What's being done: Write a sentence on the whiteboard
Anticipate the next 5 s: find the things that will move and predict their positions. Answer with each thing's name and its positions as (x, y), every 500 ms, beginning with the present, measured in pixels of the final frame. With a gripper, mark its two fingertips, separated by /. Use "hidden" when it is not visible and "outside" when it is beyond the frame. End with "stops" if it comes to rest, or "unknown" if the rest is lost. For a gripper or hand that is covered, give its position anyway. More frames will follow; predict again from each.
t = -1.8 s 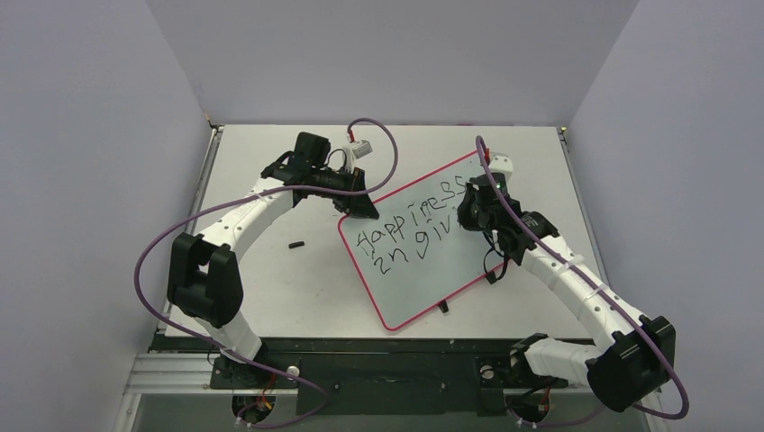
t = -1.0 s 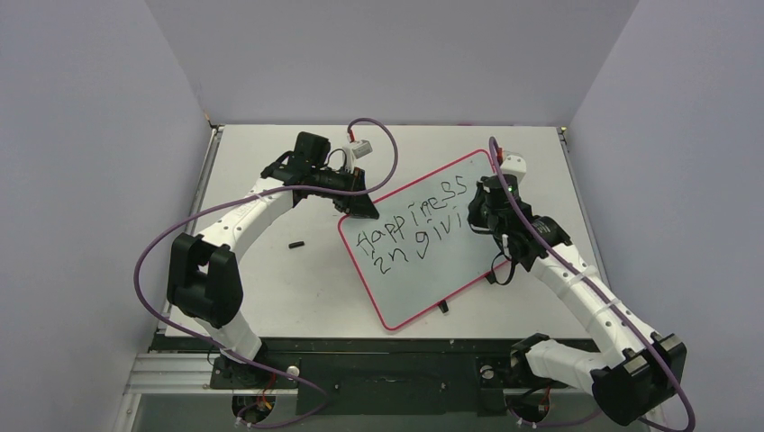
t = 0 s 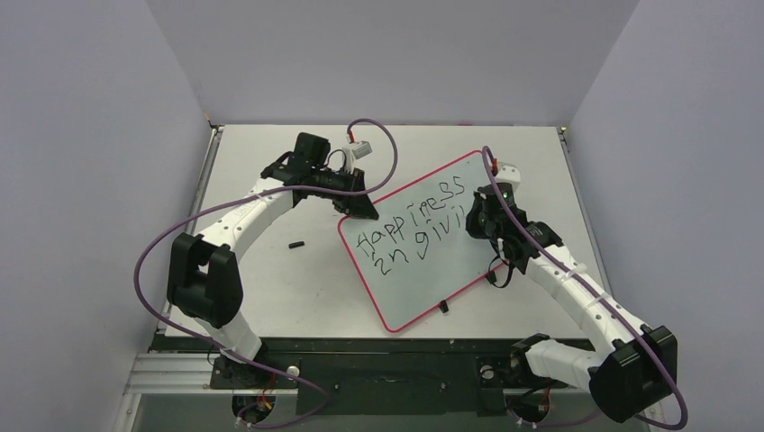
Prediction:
robot's right gripper: (468, 218)/(472, 218) (468, 220)/(472, 221) (465, 209)/(469, 209) (469, 204)/(473, 205) (473, 216)/(477, 217) (479, 218)/(483, 218) (490, 201)/(494, 203) (483, 198)/(487, 200) (479, 197)/(482, 198) (478, 204)/(481, 205) (481, 207)/(484, 208)

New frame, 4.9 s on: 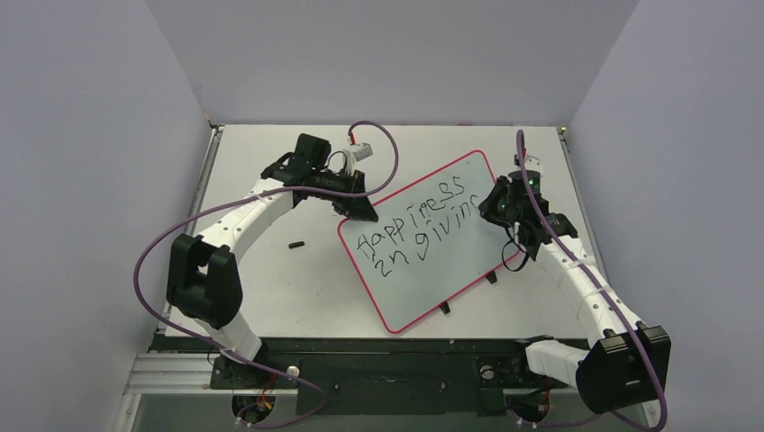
robot's right gripper: (481, 207)/(484, 208) (483, 198)/(486, 199) (482, 198)/(486, 199) (483, 205)/(487, 206) (486, 218)/(489, 220) (489, 233)/(492, 234) (471, 233)/(474, 233) (479, 210)/(483, 211) (479, 216)/(483, 217) stops

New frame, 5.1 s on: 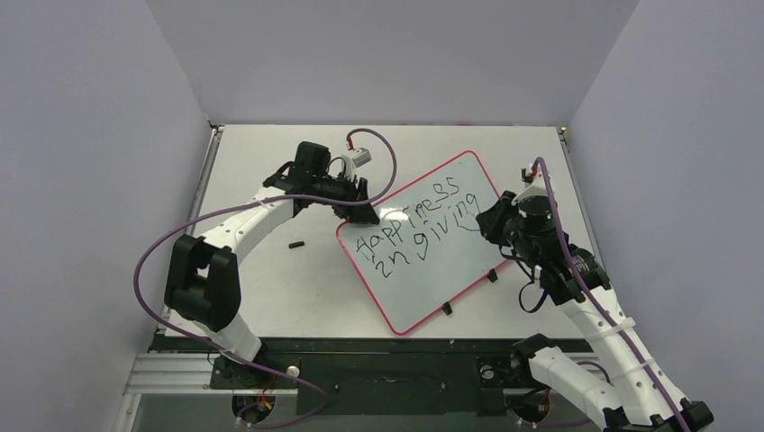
white marker pen: hidden hidden hidden hidden hidden hidden hidden hidden hidden (448, 218) (401, 218)
black marker cap: (296, 245) (296, 245) (296, 245) (296, 245) (296, 245) (296, 245) (296, 246) (296, 249) (297, 244) (296, 226) (295, 207)
robot's left gripper: (372, 215)/(379, 220) (365, 205)/(376, 211) (318, 187)/(338, 187) (270, 244)/(289, 226) (281, 256)/(285, 239) (296, 255)/(298, 239) (296, 255)/(296, 243) (294, 254)/(294, 245) (294, 250)/(294, 247) (292, 219)/(292, 215) (291, 205)/(291, 202)
robot's right gripper: (479, 217)/(483, 218) (479, 217)/(483, 218) (479, 217)/(483, 218) (477, 217)/(481, 218) (477, 217)/(481, 218) (477, 218)/(481, 219) (478, 218)/(481, 219) (481, 218)/(485, 219) (478, 219)/(481, 219) (448, 213)/(451, 212) (394, 218)/(396, 217)

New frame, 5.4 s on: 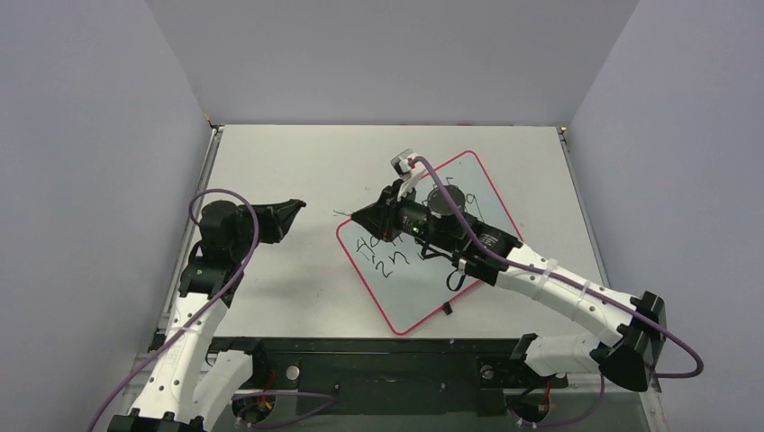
white marker pen: (359, 217) (340, 209) (335, 208) (334, 208) (331, 209) (327, 208) (323, 206) (319, 204) (311, 199) (317, 191) (331, 195)
black marker cap: (300, 204) (303, 203) (305, 204) (304, 203) (304, 203) (301, 202) (298, 200) (295, 197) (292, 196) (295, 187) (311, 192)
robot's left gripper: (297, 204)/(297, 201) (302, 203)/(301, 200) (305, 205)/(303, 202) (304, 204)/(303, 201) (304, 204)/(303, 201) (304, 204)/(302, 201) (300, 202)/(298, 199) (297, 199)/(296, 195) (298, 198)/(297, 195) (299, 195)/(298, 192) (314, 196)/(313, 185)
robot's right gripper: (354, 214)/(357, 212) (334, 207)/(337, 205) (328, 205)/(331, 204) (327, 206)/(330, 204) (325, 209)/(328, 207) (317, 206)/(320, 204) (310, 204)/(313, 202) (306, 203)/(308, 200) (305, 202)/(308, 198) (306, 192)/(309, 191) (324, 198)/(327, 197)

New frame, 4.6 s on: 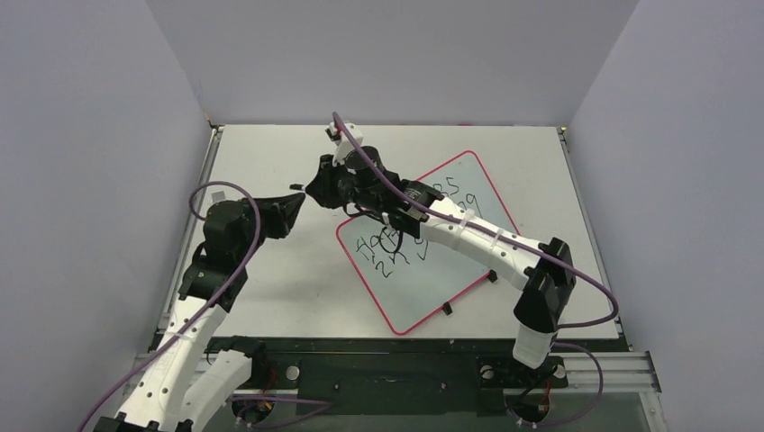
white marker pen: (318, 190) (333, 196) (339, 173) (326, 189) (315, 200) (303, 211) (293, 233) (296, 263) (307, 273) stops
black marker cap: (296, 186) (314, 193) (320, 167) (305, 187) (293, 196) (281, 205) (273, 222) (284, 246) (299, 255) stops
robot's left gripper: (303, 196)/(302, 193) (314, 196)/(312, 185) (306, 194)/(303, 182) (310, 192)/(307, 179) (308, 186)/(307, 181) (297, 196)/(296, 191) (263, 213)/(266, 209) (283, 250)/(288, 248) (295, 257)/(300, 255) (282, 253)/(296, 248) (261, 237)/(273, 235)
robot's right gripper: (307, 190)/(310, 189) (327, 196)/(330, 195) (337, 173)/(340, 172) (321, 188)/(324, 186) (314, 195)/(316, 193) (323, 204)/(350, 187) (399, 188)/(434, 172) (415, 209)/(451, 195) (423, 214)/(460, 201) (427, 213)/(465, 202) (451, 218)/(491, 214)

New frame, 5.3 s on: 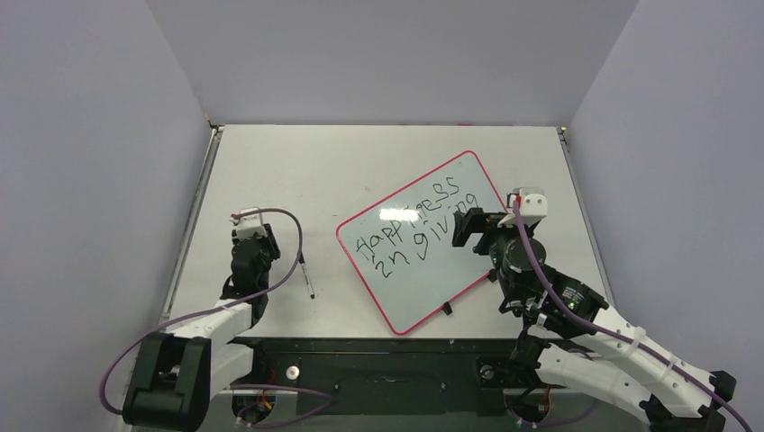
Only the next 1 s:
robot's right gripper: (456, 212)/(497, 212) (474, 211)/(515, 214) (475, 213)/(516, 215)

